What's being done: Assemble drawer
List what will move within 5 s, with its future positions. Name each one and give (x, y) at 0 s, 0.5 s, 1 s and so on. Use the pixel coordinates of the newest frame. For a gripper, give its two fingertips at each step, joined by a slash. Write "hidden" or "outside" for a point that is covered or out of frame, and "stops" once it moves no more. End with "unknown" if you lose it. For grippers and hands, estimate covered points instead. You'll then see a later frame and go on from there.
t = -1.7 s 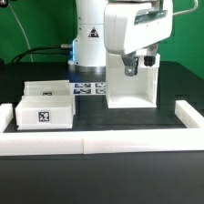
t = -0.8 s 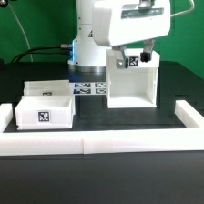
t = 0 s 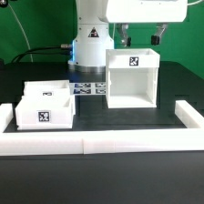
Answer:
white open-front drawer housing: (132, 78) (132, 78) (132, 78) (132, 78) (133, 78) (134, 78) (135, 78) (135, 79) (136, 85) (137, 92) (137, 98)
gripper: (128, 46)/(153, 44) (127, 42)/(155, 42) (140, 45)/(168, 46) (139, 53)/(166, 52) (140, 57)/(167, 54) (147, 59)/(163, 57) (154, 58)/(155, 58) (154, 58)/(155, 58) (157, 63)/(158, 63) (160, 69)/(163, 69) (162, 75)/(164, 75)

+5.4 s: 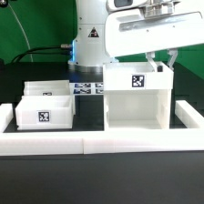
white open-front drawer housing: (137, 100) (134, 97) (136, 95) (144, 93) (153, 93) (160, 94) (167, 97) (167, 99) (168, 101) stops
gripper: (162, 75)/(165, 75) (164, 73)/(167, 73) (167, 72)/(169, 71) (175, 71)/(177, 70) (176, 70)/(177, 70) (178, 71)/(179, 71) (188, 75)/(189, 75) (191, 80)/(192, 80) (189, 80)/(194, 81) (184, 80)/(199, 81) (169, 62)/(191, 59)

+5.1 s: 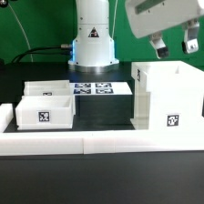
gripper: (165, 57)/(188, 52) (160, 57)/(189, 50) (127, 55)/(163, 47) (105, 61)/(142, 54) (72, 69)/(107, 65) (56, 76)/(90, 72) (60, 83)/(93, 80) (56, 98)/(88, 97) (55, 100)/(87, 98) (59, 109)/(90, 107) (56, 113)/(86, 111)

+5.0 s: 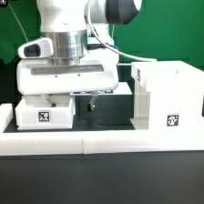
white drawer with knob: (45, 112) (45, 112) (44, 112) (47, 110) (59, 107) (66, 107) (72, 108) (78, 110) (86, 111) (93, 112) (97, 112)
gripper: (56, 113)/(86, 111) (65, 112)/(78, 112) (70, 112)/(72, 112) (70, 112)/(72, 112) (80, 103)/(82, 103) (85, 103)/(87, 103) (89, 105)/(91, 104) (87, 105)/(88, 105) (89, 106)/(90, 105) (85, 106)/(85, 106) (88, 107)/(89, 107)

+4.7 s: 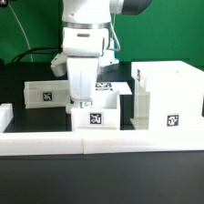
white drawer with knob: (95, 112) (98, 113) (104, 113) (110, 114) (117, 114) (119, 115) (121, 116) (121, 116) (121, 116) (121, 116) (123, 116)
gripper: (87, 106)/(87, 105) (88, 107)/(88, 107) (96, 109)/(96, 109) (96, 110)/(96, 109) (102, 111)/(101, 110) (102, 112)/(102, 111) (105, 113)/(105, 112) (107, 113)/(107, 112) (107, 113)/(107, 112) (108, 113)/(108, 113) (111, 113)/(111, 113)

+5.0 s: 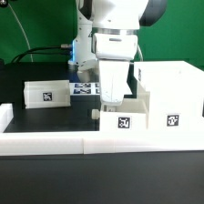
white drawer with knob: (123, 116) (123, 116) (123, 117) (122, 117) (122, 117) (122, 116) (123, 116) (123, 117) (123, 118) (125, 119) (128, 119)

